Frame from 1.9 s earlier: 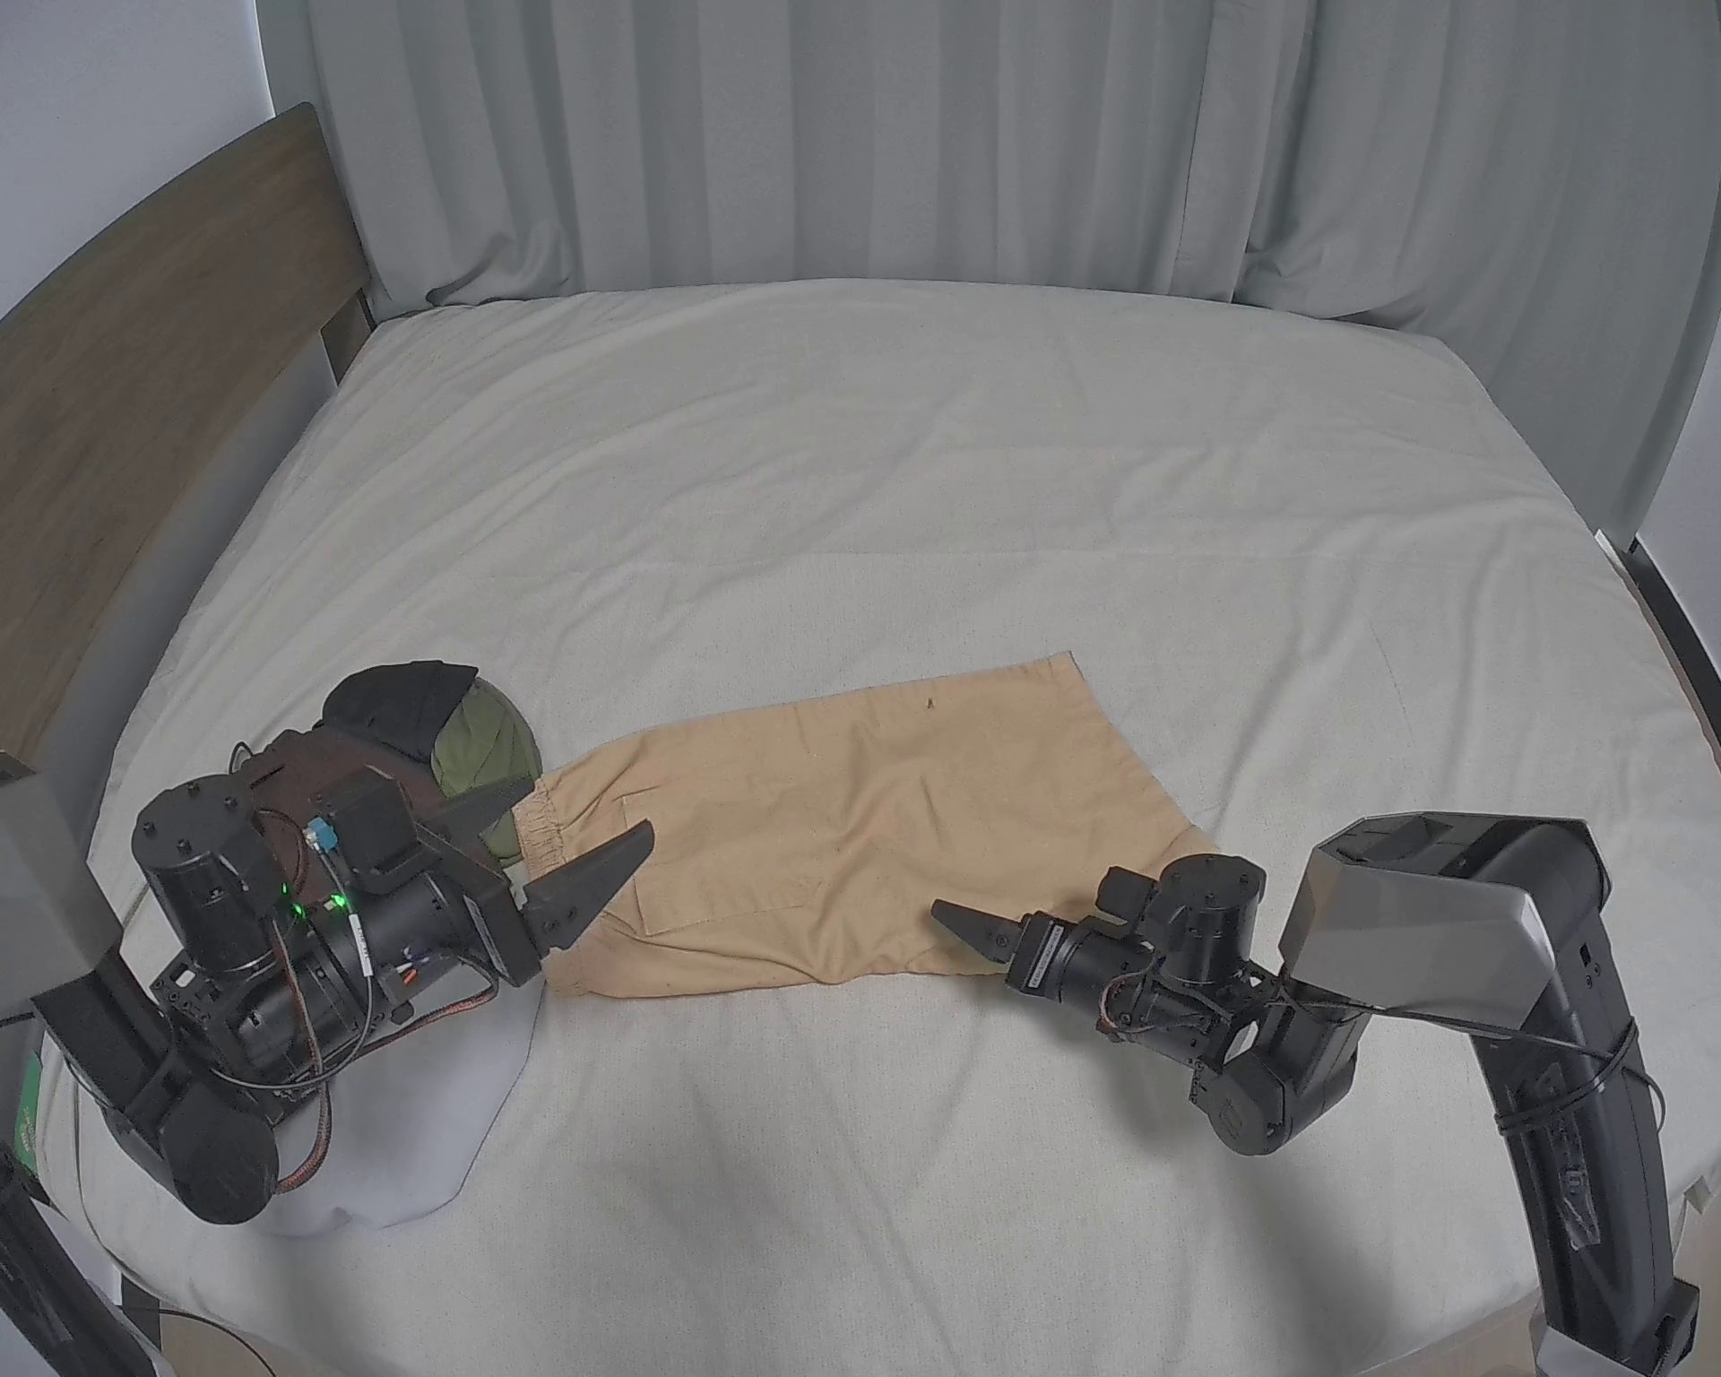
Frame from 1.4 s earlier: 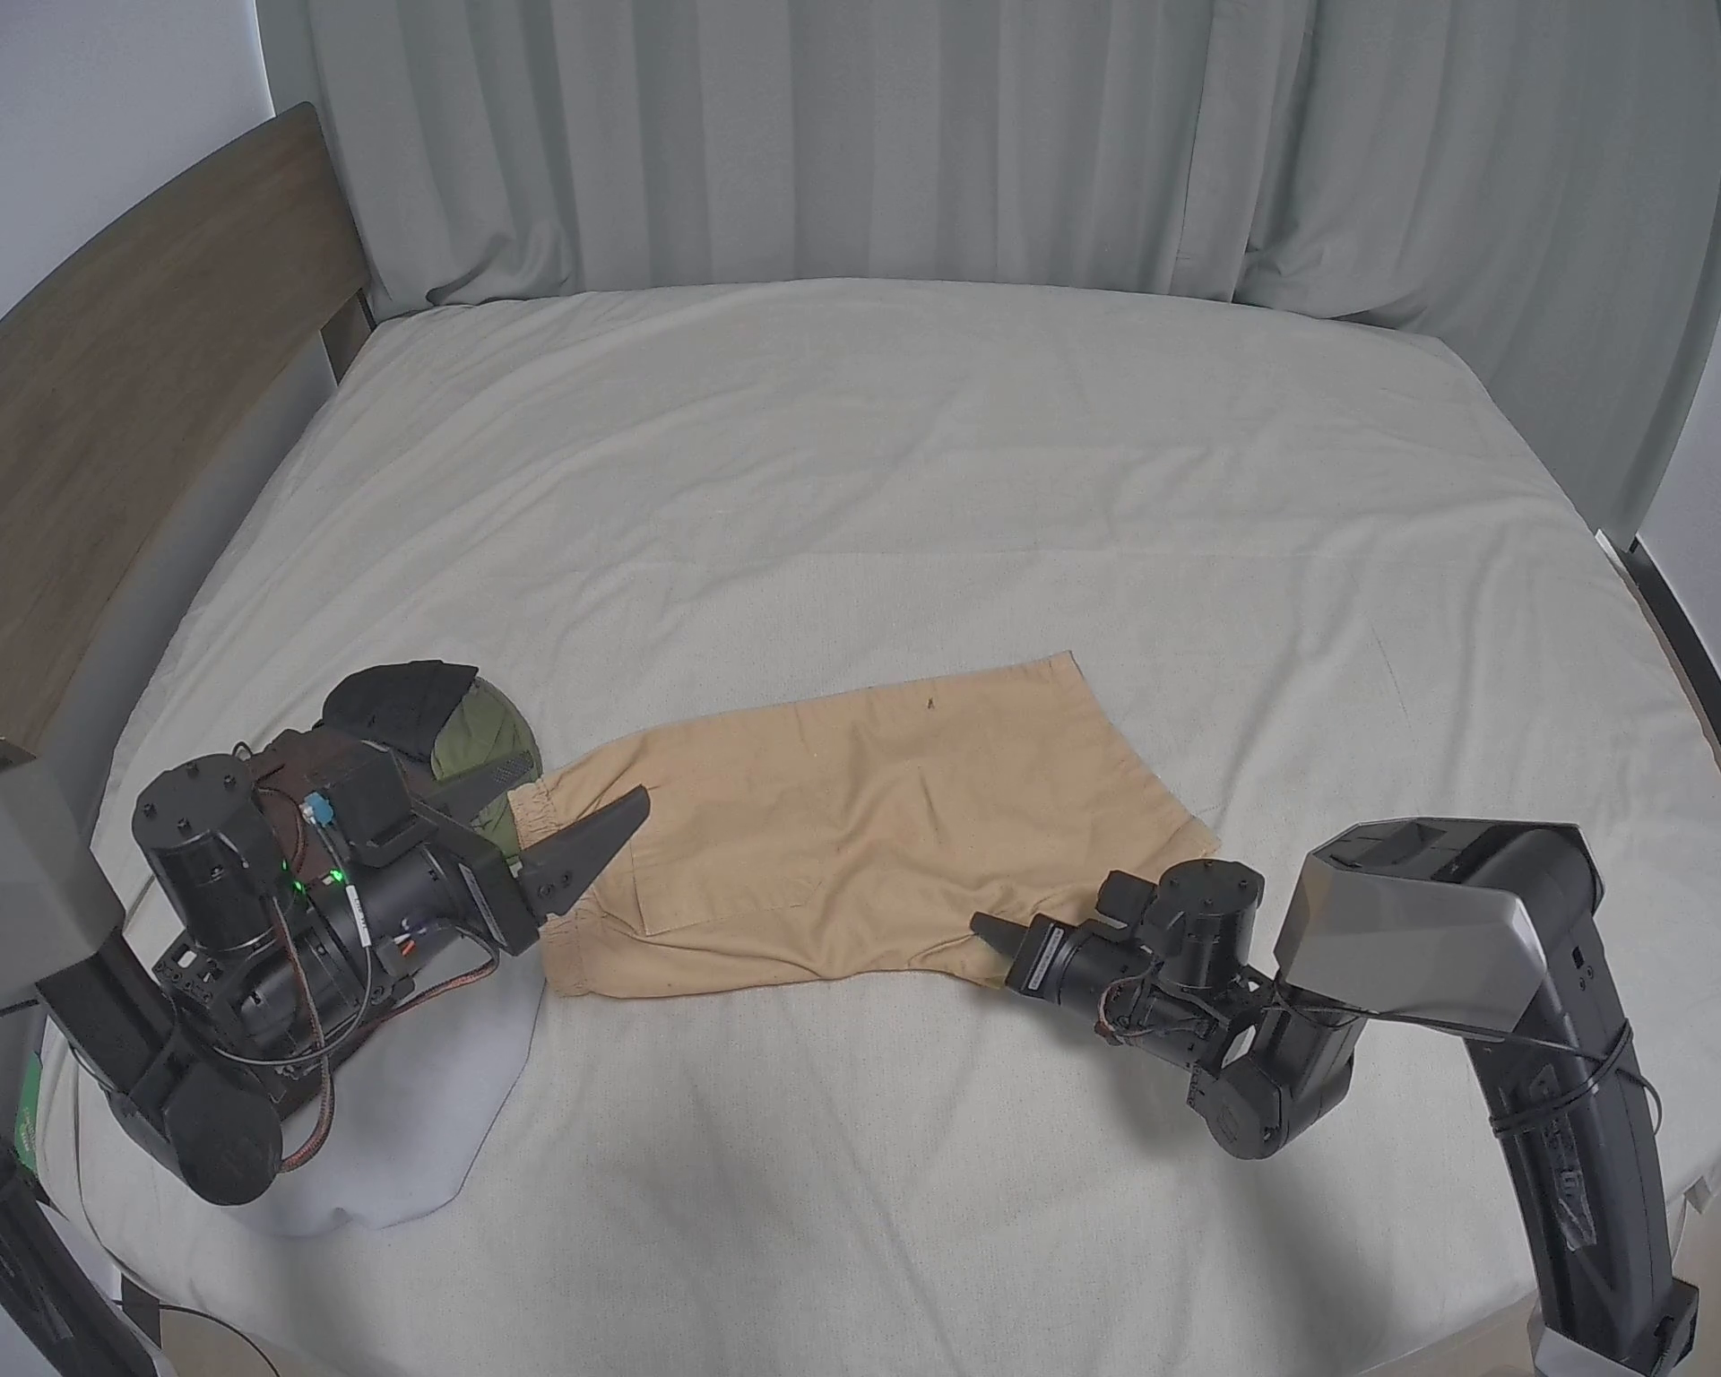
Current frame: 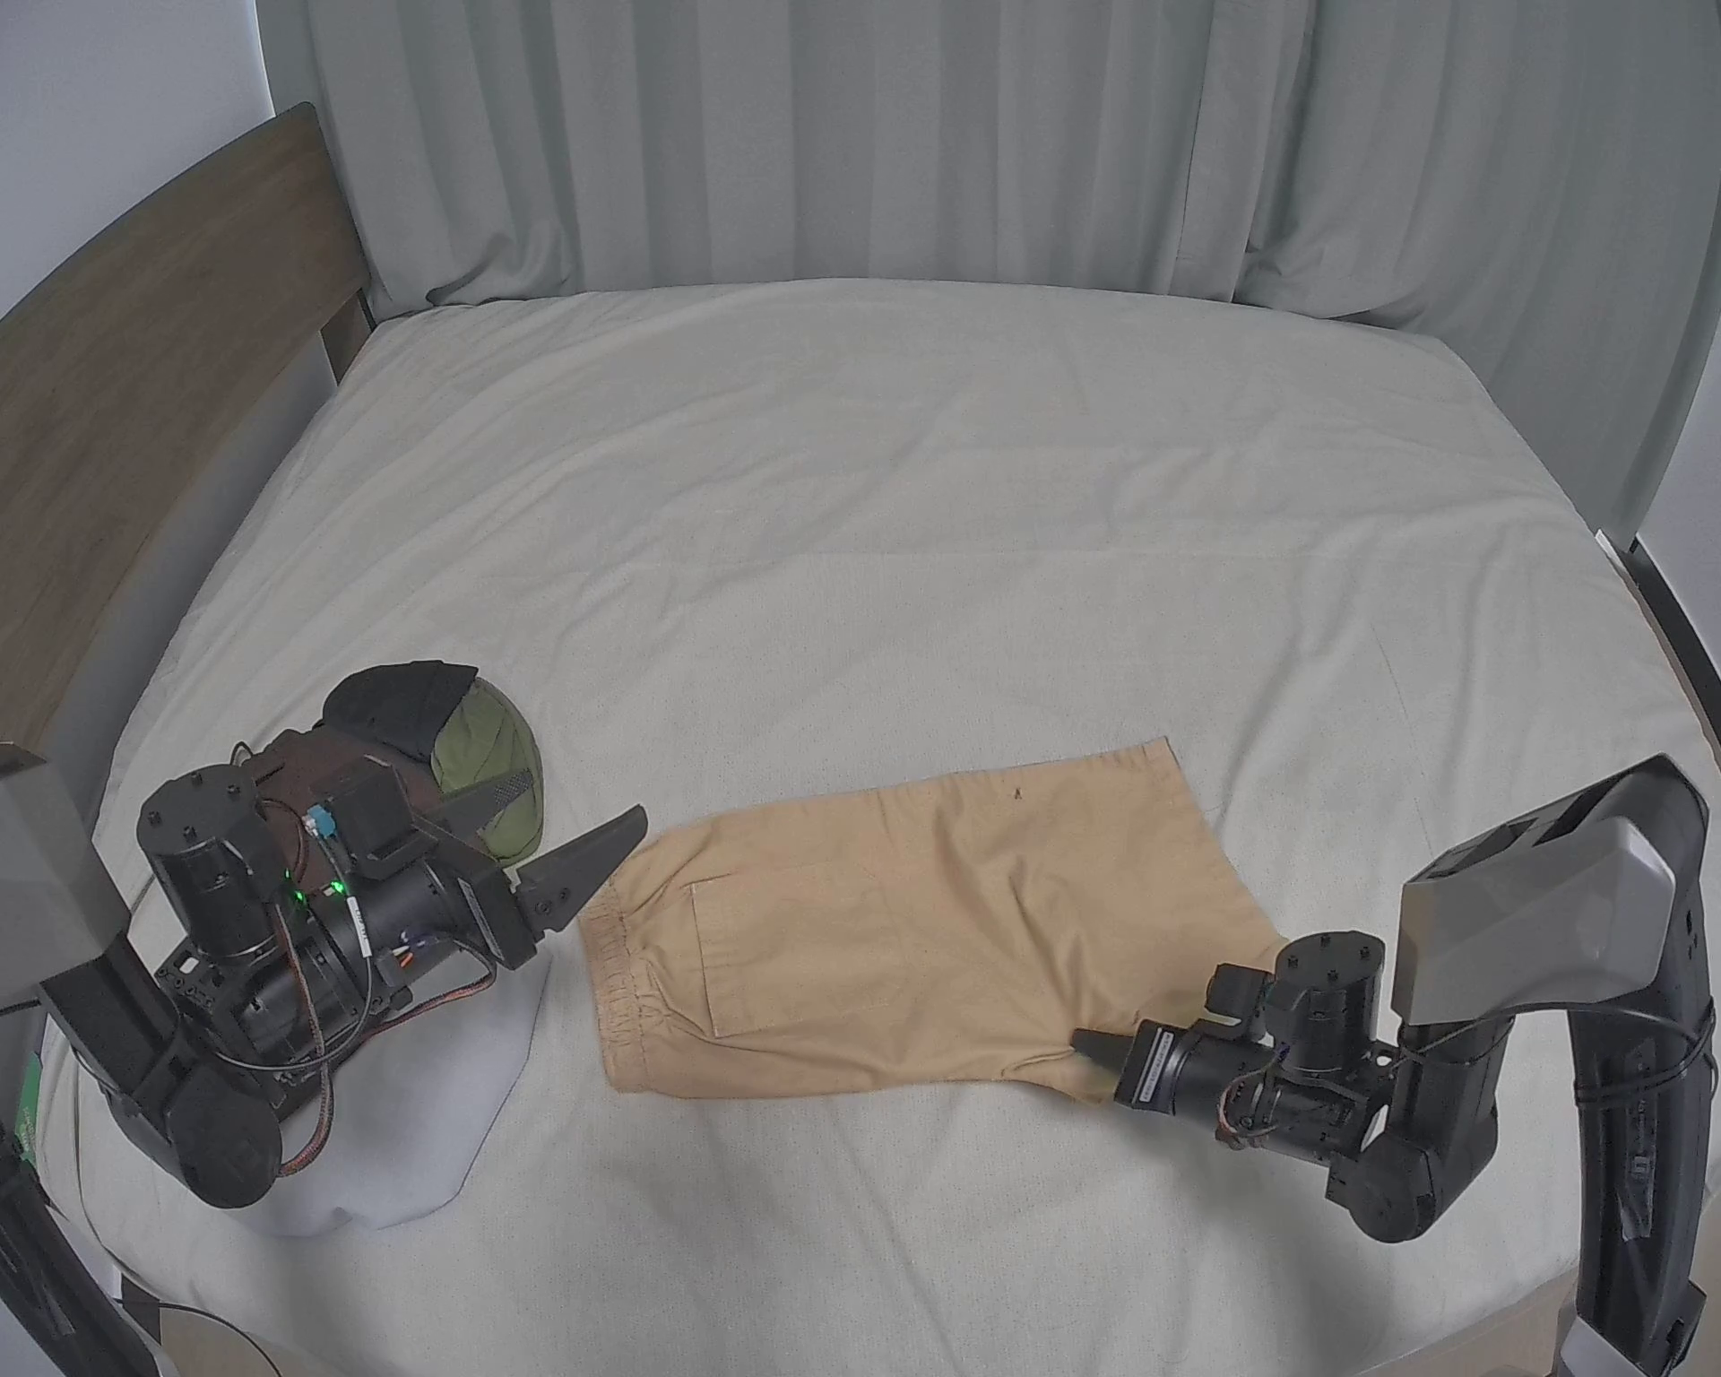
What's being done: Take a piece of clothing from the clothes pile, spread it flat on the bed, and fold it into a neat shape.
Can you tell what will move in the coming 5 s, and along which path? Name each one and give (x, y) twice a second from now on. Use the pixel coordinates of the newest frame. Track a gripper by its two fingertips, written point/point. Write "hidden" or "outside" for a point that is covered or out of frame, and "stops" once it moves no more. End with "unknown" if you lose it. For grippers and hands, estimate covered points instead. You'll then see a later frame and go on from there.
tan shorts: (938, 936) (958, 963) (968, 984) stops
robot's left gripper: (531, 781)/(638, 821) (531, 786)/(638, 824) (532, 796)/(638, 836) (535, 792)/(640, 835) (530, 808)/(632, 859) (548, 840)/(649, 892) (580, 905)/(672, 931) (591, 949)/(679, 960) (587, 980)/(673, 984) (584, 1000)/(667, 999) (590, 1006)/(667, 984)
robot's right gripper: (1079, 1033)/(1083, 1034) (1110, 1084)/(1115, 1085) (1057, 1167)/(1148, 1164) (1023, 1213)/(1117, 1176) (1033, 1156)/(1125, 1080) (1090, 1036)/(1175, 943) (1084, 1028)/(1173, 934) (1089, 1024)/(1178, 939) (1087, 1029)/(1177, 946) (1082, 1038)/(1173, 956) (1072, 1048)/(1164, 966)

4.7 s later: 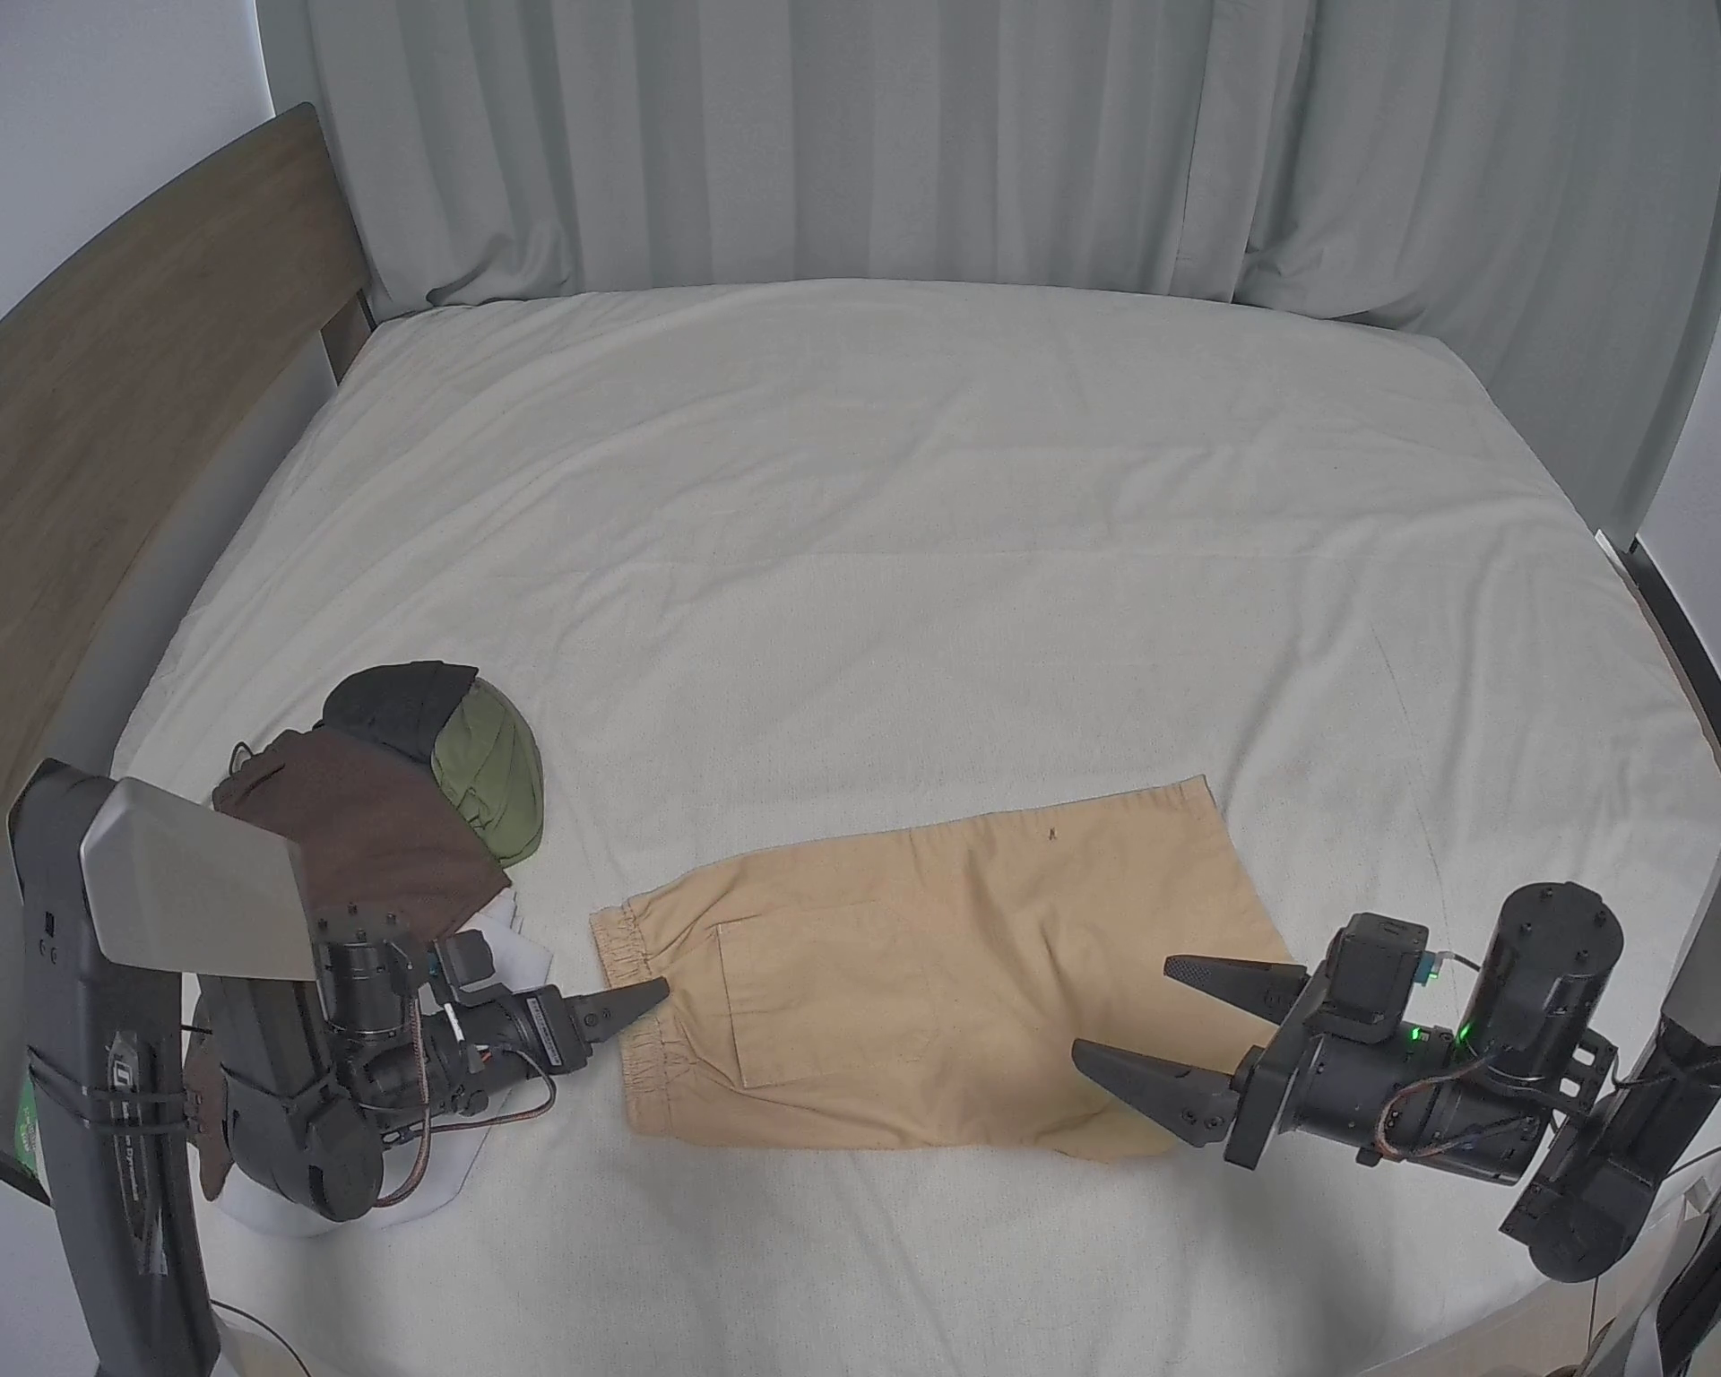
tan shorts: (968, 984) (968, 984) (968, 984) (968, 984) (968, 984) (966, 984) (948, 989) (927, 993) (905, 998) (884, 1002) (879, 1001)
robot's left gripper: (586, 1002)/(665, 988) (595, 1015)/(672, 994) (632, 1034)/(709, 997) (654, 1035)/(730, 994) (681, 1024)/(695, 1017) (682, 1020)/(691, 1016) (661, 1014)/(669, 1009) (646, 1021)/(652, 1016) (614, 1001)/(620, 996) (587, 995)/(592, 990) (582, 983)/(586, 978)

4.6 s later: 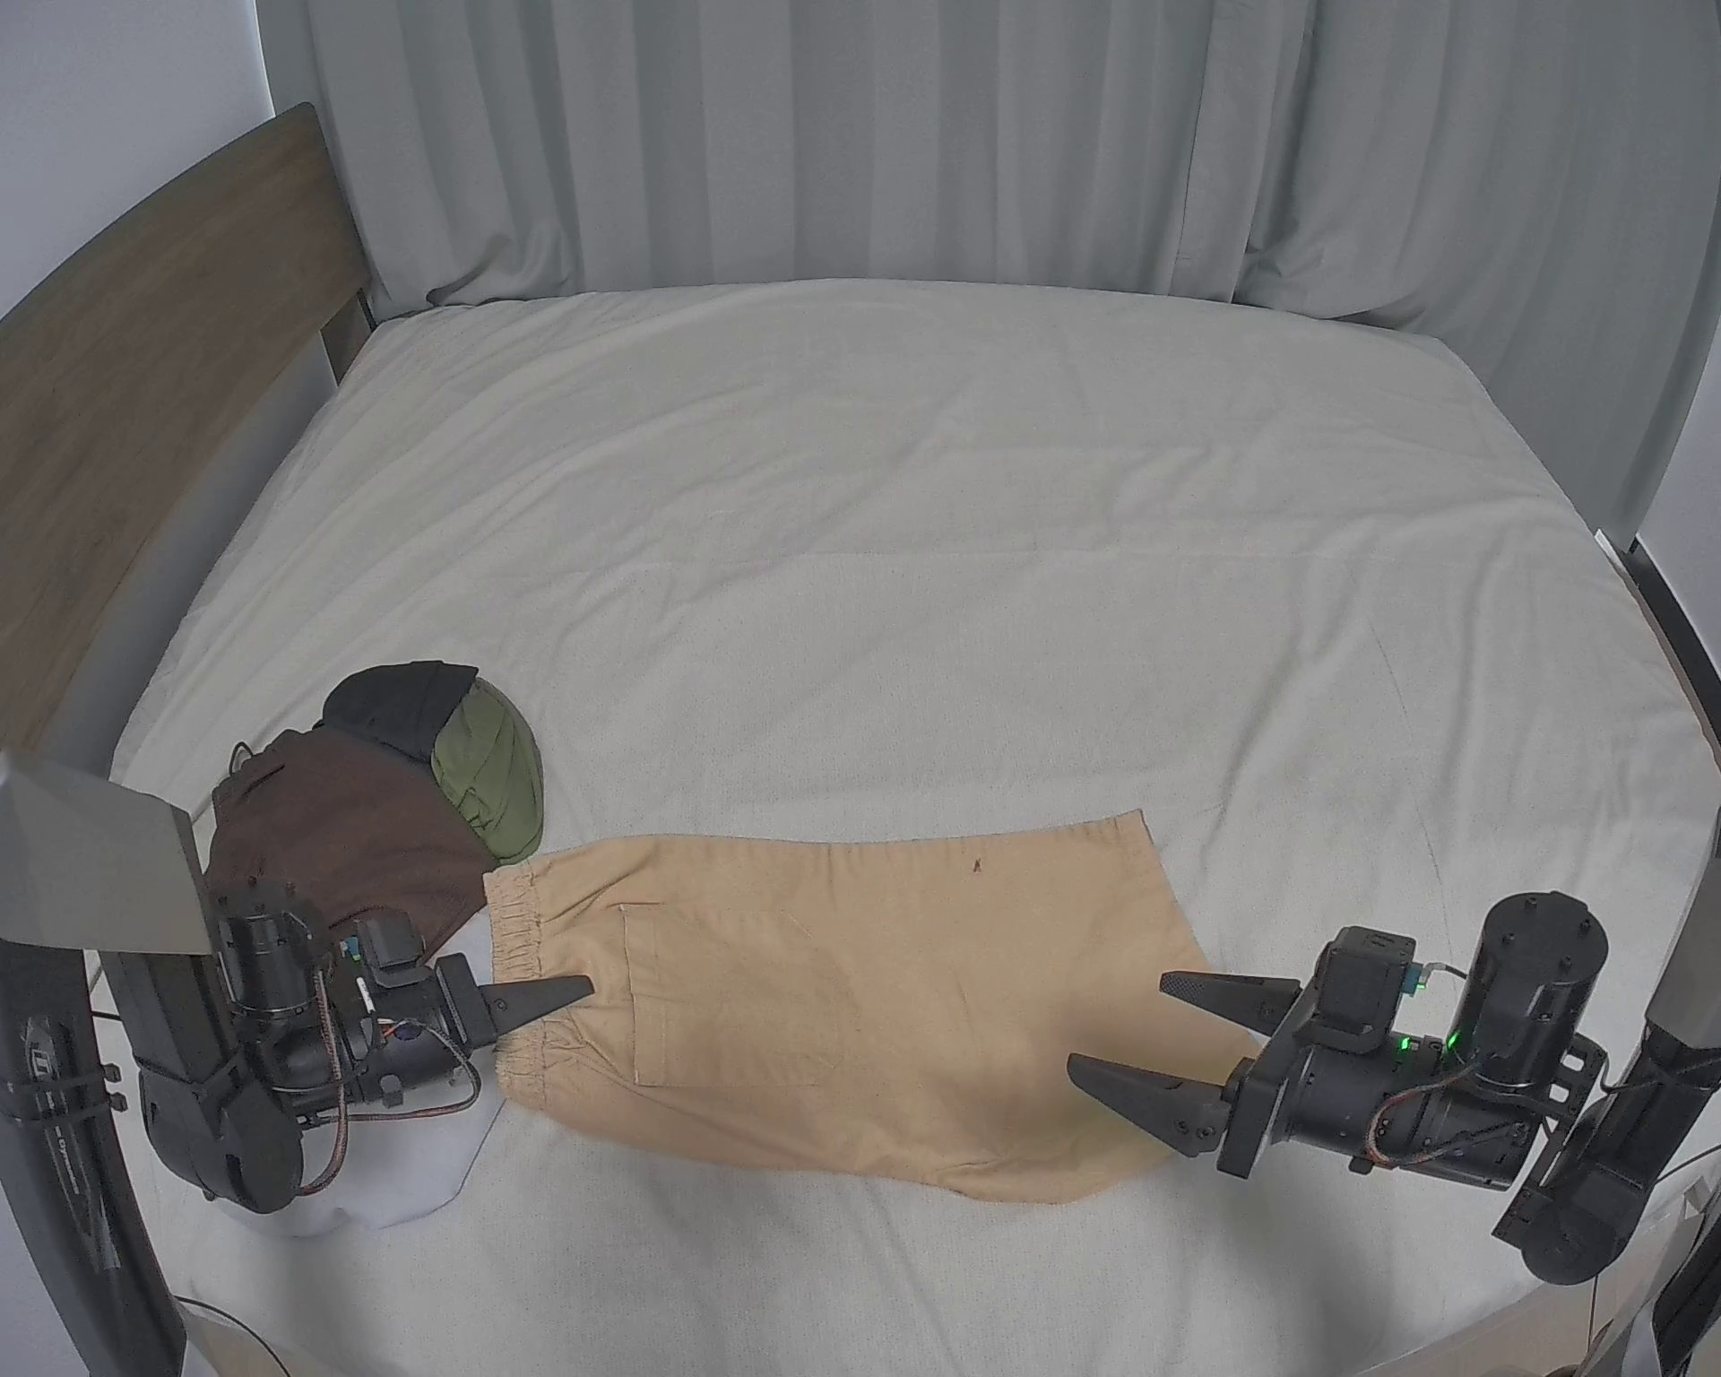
tan shorts: (879, 1003) (879, 1001) (885, 998) (904, 992) (938, 995) (956, 991) (975, 986) (996, 984) (1023, 995) (1030, 1005) (1038, 1014)
robot's left gripper: (583, 993)/(588, 988) (587, 978)/(591, 973) (617, 957)/(621, 951) (661, 942)/(666, 937) (733, 948)/(739, 943) (776, 943)/(783, 938) (835, 926)/(841, 919) (899, 904)/(904, 894) (978, 944)/(984, 935) (1013, 964)/(1019, 955) (995, 998)/(1054, 942)
robot's right gripper: (1074, 1057)/(1165, 977) (1073, 1062)/(1164, 981) (1080, 1052)/(1171, 973) (1084, 1046)/(1175, 968) (1083, 1044)/(1173, 966) (1088, 1031)/(1178, 956) (1096, 983)/(1187, 913) (1110, 903)/(1201, 841) (1118, 892)/(1208, 833) (1132, 873)/(1221, 821) (1134, 872)/(1222, 820)

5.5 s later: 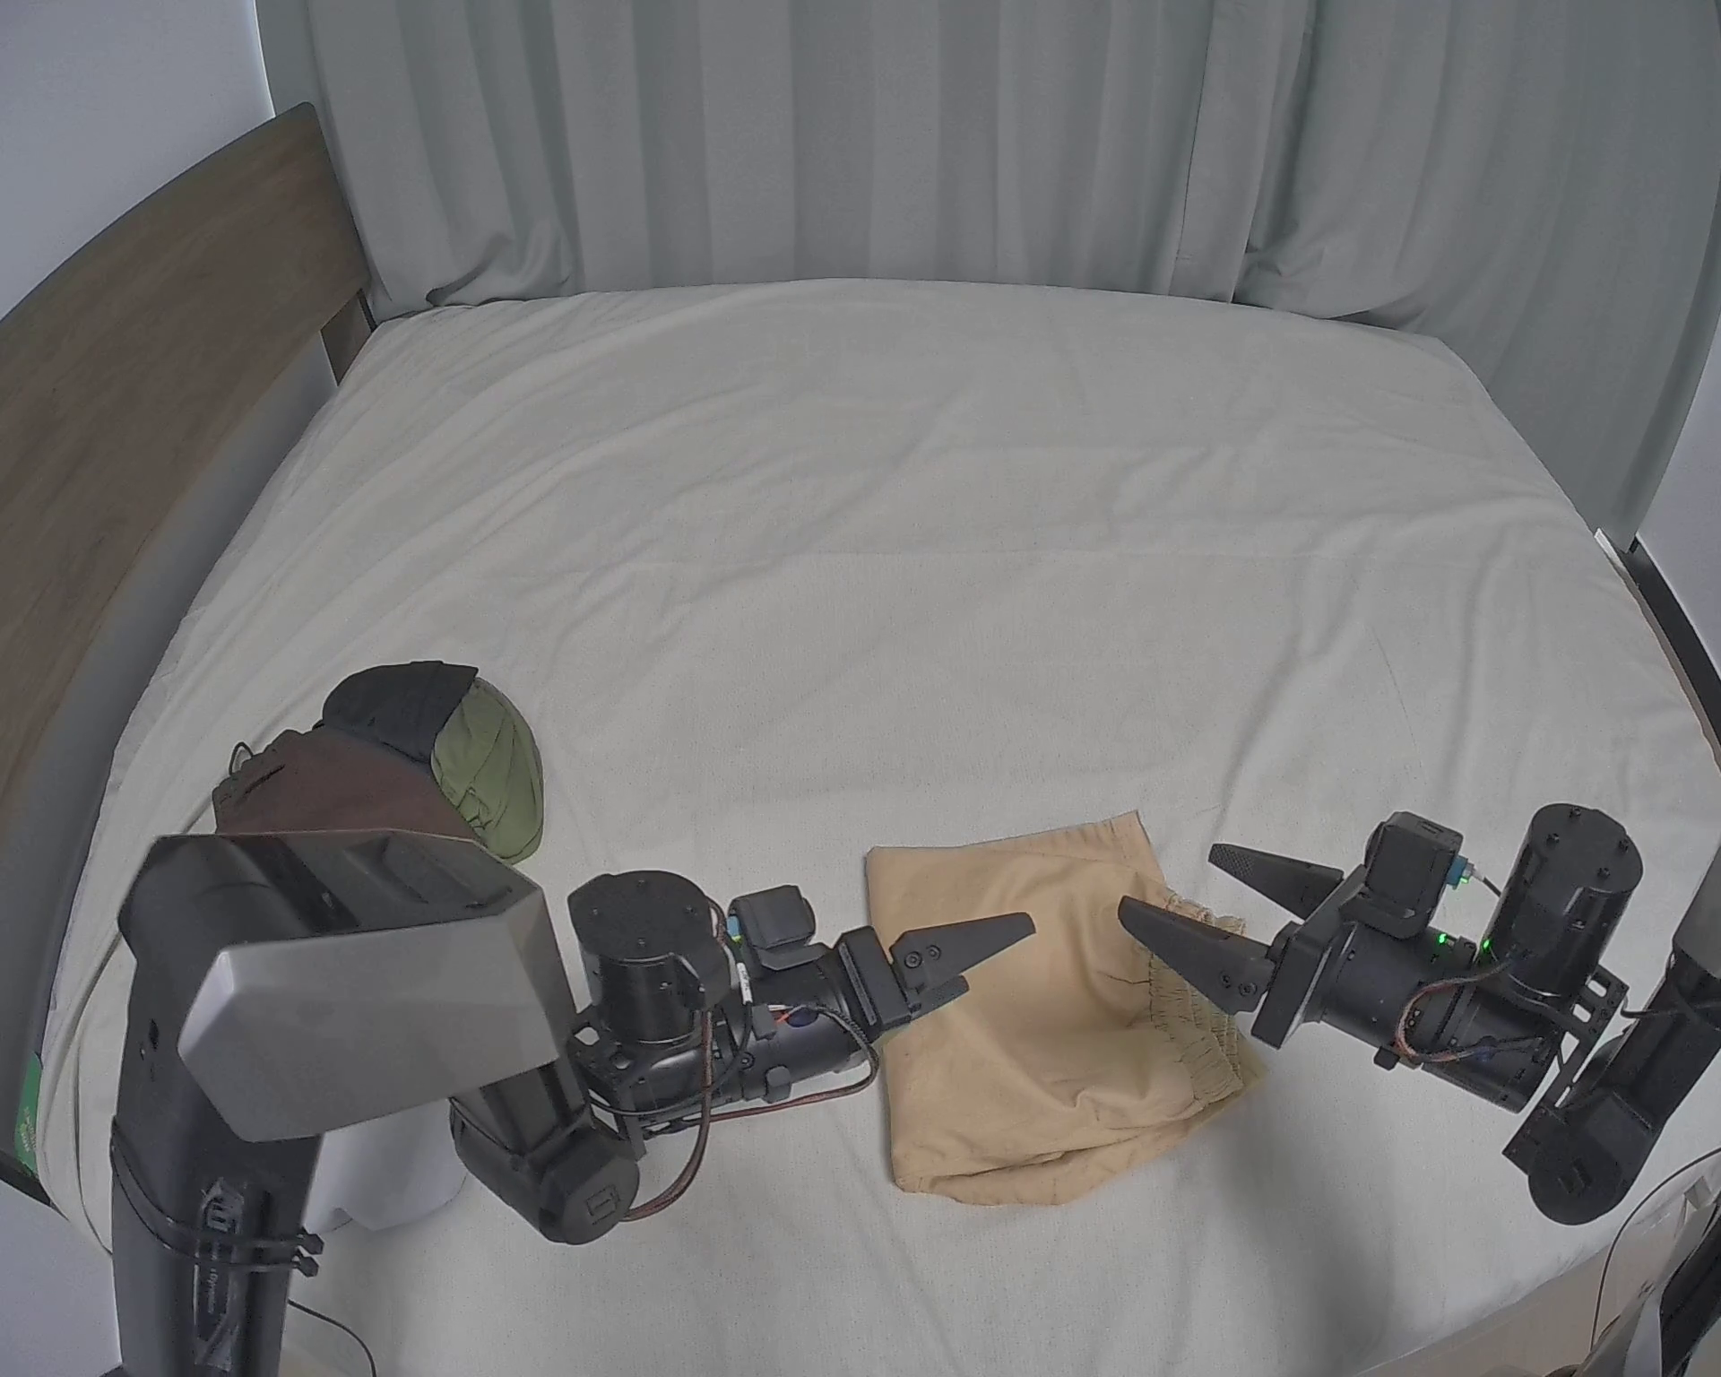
robot's left gripper: (958, 980)/(1023, 927) (814, 925)/(894, 913) (675, 892)/(773, 984) (620, 955)/(711, 1063) (602, 938)/(696, 1051) stops
robot's right gripper: (1126, 903)/(1215, 850) (1106, 940)/(1194, 898) (1096, 960)/(1184, 917) (1088, 984)/(1175, 947) (1070, 1037)/(1157, 1015) (1087, 1103)/(1179, 1087) (1084, 1027)/(1173, 1021) (1101, 957)/(1188, 970) (1128, 1007)/(1220, 997) (1181, 1075)/(1269, 1056) (1150, 1097)/(1235, 1084)

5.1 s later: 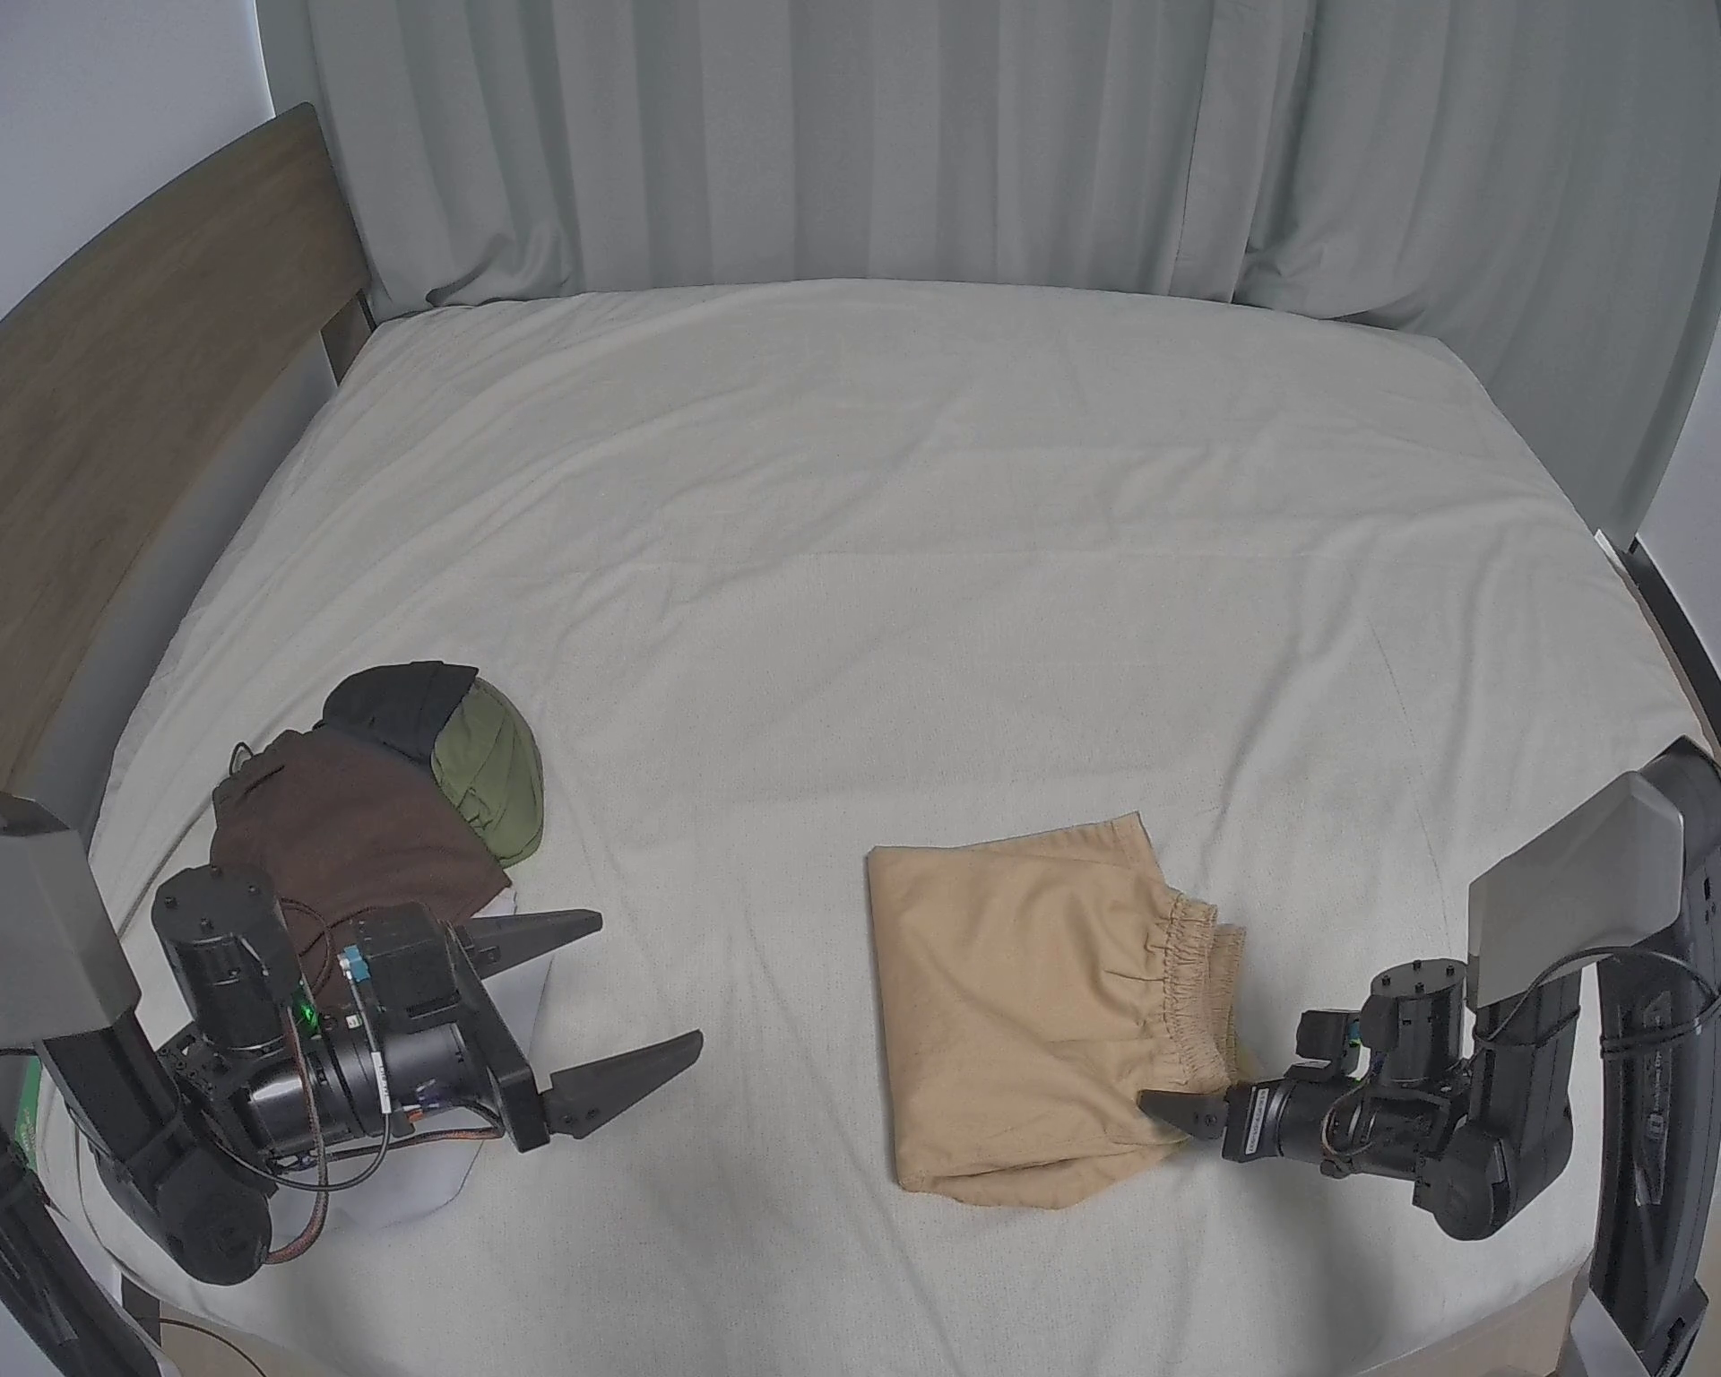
tan shorts: (1046, 1014) (1046, 1013) (1042, 1007) (1031, 993) (1020, 954) (1010, 913) (998, 866) (979, 782) (962, 702) (957, 644) (952, 586)
robot's left gripper: (600, 926)/(695, 1042) (600, 926)/(695, 1042) (599, 924)/(694, 1041) (594, 921)/(689, 1045) (583, 919)/(679, 1044) (547, 894)/(644, 1014) (536, 885)/(633, 1005) (535, 888)/(632, 1008) (536, 894)/(632, 1013) stops
robot's right gripper: (1145, 1094)/(1230, 1084) (1176, 1086)/(1188, 1085) (1160, 1062)/(1172, 1061) (1130, 999)/(1142, 998) (1123, 963)/(1135, 962) (1109, 884)/(1120, 883) (1100, 794)/(1110, 794) (1068, 714)/(1078, 717) (1040, 603)/(1049, 608) (1020, 529)/(1029, 535) (1009, 481)/(1018, 488)

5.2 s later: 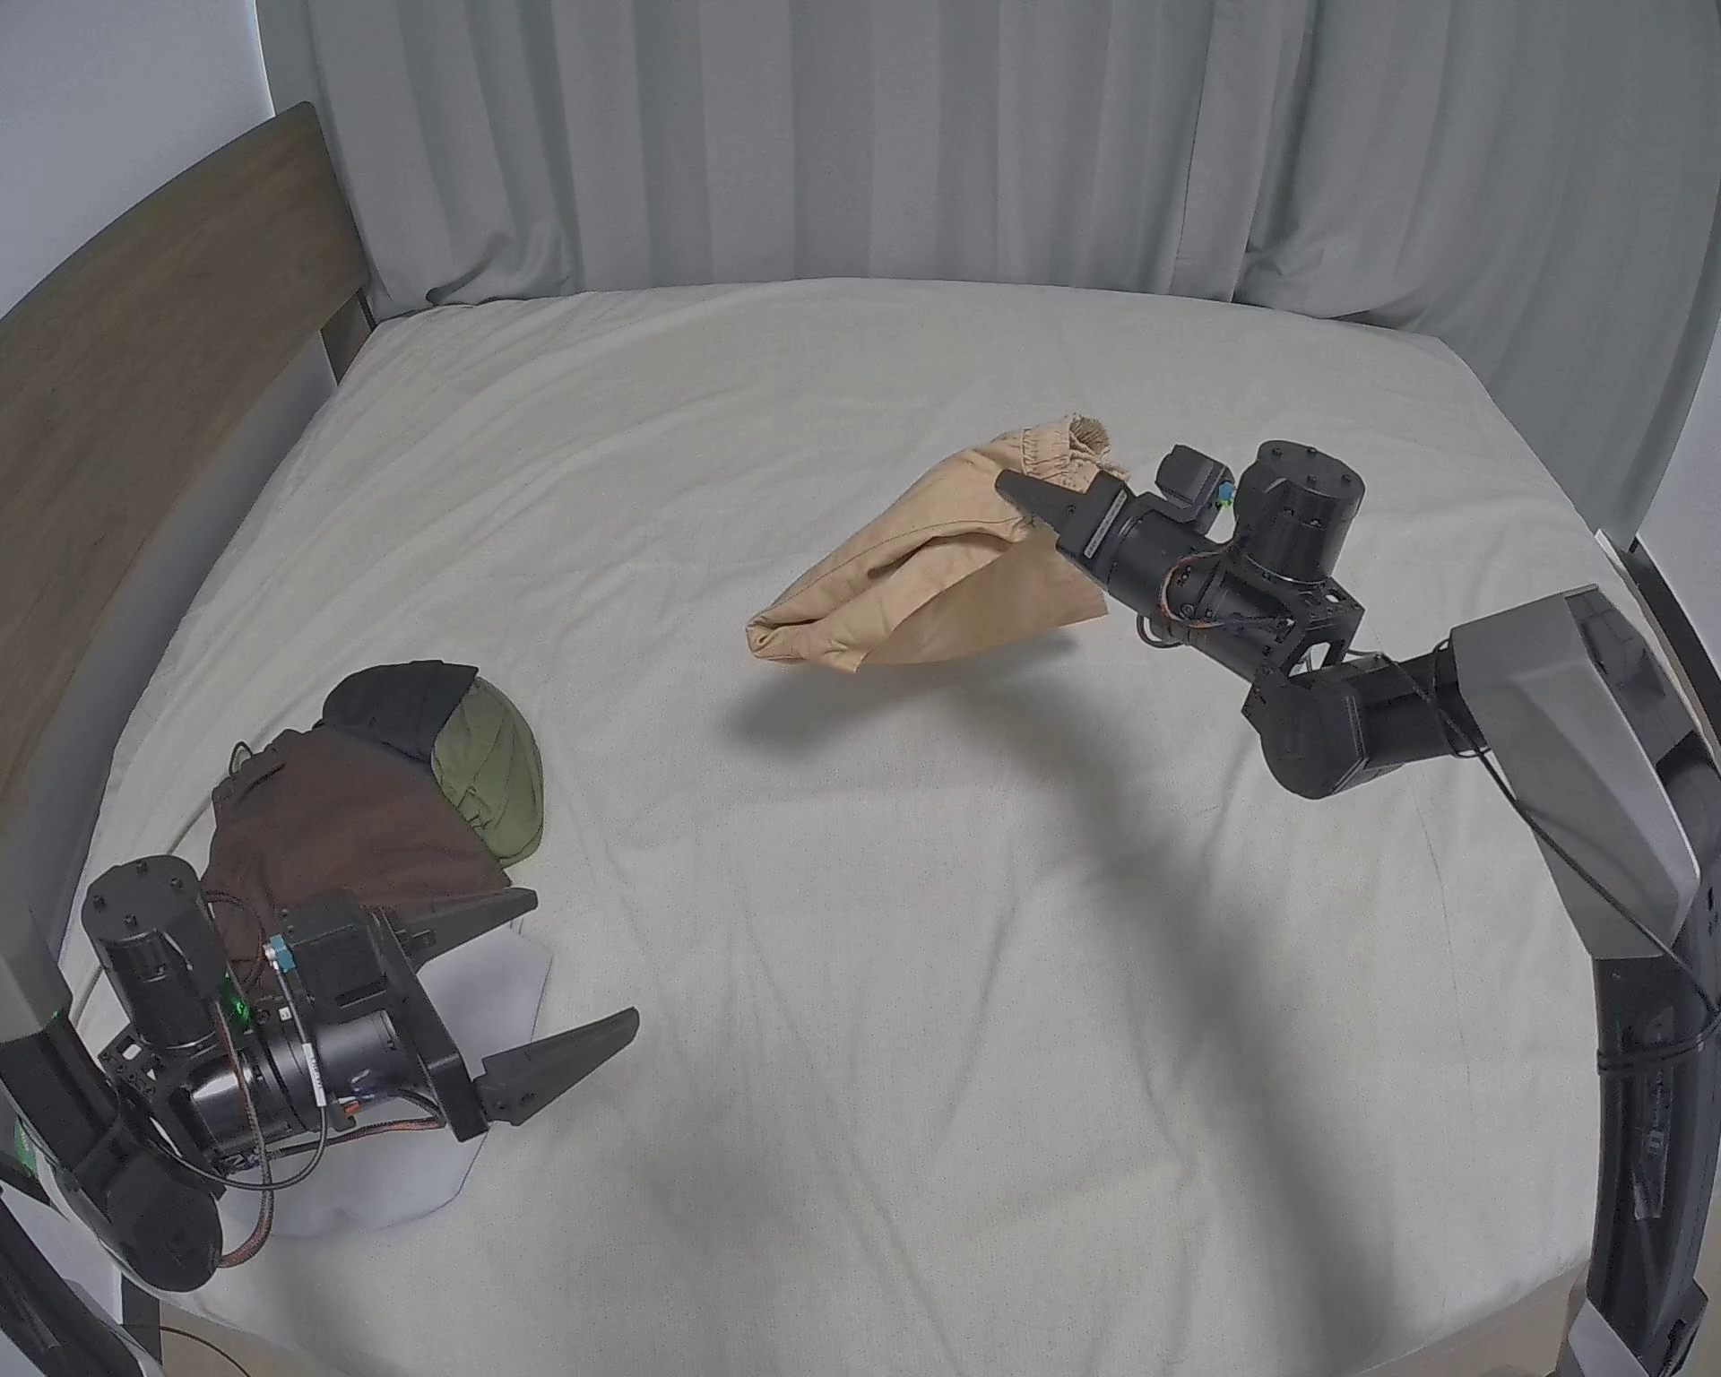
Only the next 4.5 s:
tan shorts: (949, 559) (935, 656) (931, 725) (933, 748) (937, 761) (941, 775) stops
robot's right gripper: (1004, 477)/(1013, 484) (1000, 601)/(1009, 607) (1024, 713)/(1033, 718) (1019, 758)/(1028, 762) (1013, 763)/(1038, 773) (1059, 775)/(1124, 801) (1040, 715)/(1108, 741) (978, 795)/(1049, 808) (976, 812)/(1050, 821) (1035, 699)/(1120, 686)

